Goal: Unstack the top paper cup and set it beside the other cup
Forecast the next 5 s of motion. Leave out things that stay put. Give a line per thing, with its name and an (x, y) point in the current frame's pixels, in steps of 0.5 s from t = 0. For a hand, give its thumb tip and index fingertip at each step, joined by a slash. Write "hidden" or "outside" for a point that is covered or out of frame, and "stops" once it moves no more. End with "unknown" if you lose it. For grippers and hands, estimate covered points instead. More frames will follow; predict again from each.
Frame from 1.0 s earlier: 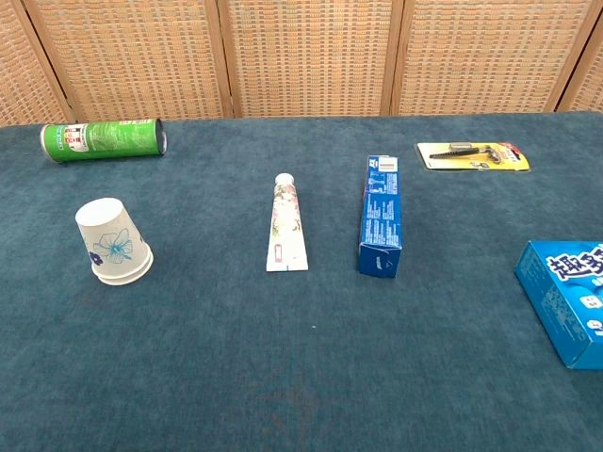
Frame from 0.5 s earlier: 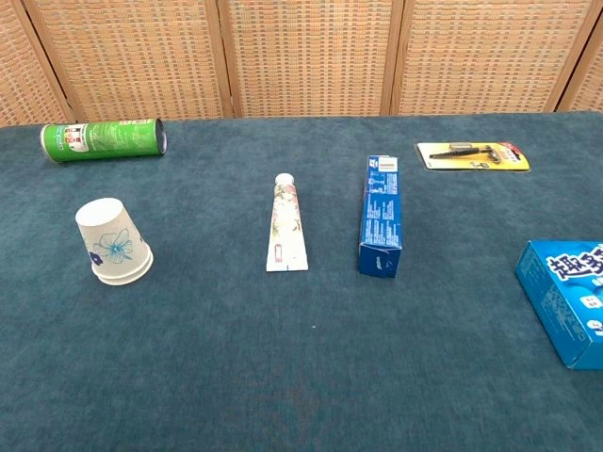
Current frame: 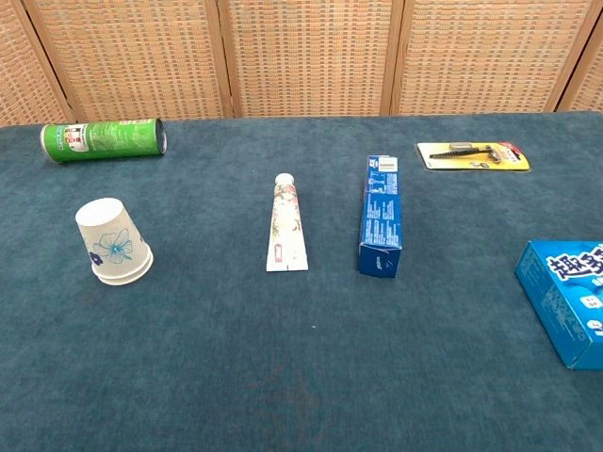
white paper cup with blue and purple flowers: (112, 238) (112, 238) (112, 238) (112, 238) (112, 239) (112, 240) (101, 226) (98, 179) (33, 153) (30, 199) (51, 229)
white paper cup with blue flowers: (115, 245) (115, 245) (115, 245) (115, 245) (115, 245) (115, 247) (102, 234) (107, 235) stops
robot hand: outside (45, 217)/(86, 155) (68, 235)/(100, 188) (79, 237)/(106, 197) (83, 235)/(106, 200) (80, 231)/(100, 202) (77, 215)/(94, 186) (68, 168)/(83, 136) outside (0, 202)/(12, 175) (24, 218)/(36, 193)

